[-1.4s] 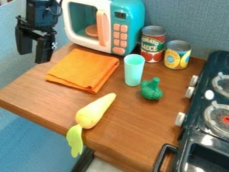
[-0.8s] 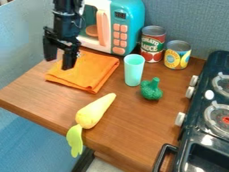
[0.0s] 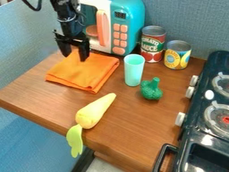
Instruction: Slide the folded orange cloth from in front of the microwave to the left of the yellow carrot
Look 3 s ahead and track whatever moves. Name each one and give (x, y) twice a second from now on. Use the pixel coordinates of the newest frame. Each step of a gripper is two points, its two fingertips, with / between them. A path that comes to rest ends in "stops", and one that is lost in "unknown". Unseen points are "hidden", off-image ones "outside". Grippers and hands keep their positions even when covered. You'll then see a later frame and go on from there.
folded orange cloth: (83, 70) (83, 70) (79, 73) (66, 84) (60, 90) (57, 93) (54, 97)
black robot gripper: (67, 56)/(83, 61) (70, 63)/(86, 68) (67, 69)/(84, 74) (55, 77)/(72, 84) (57, 73)/(74, 81) (63, 66)/(80, 73) (69, 59)/(87, 66)

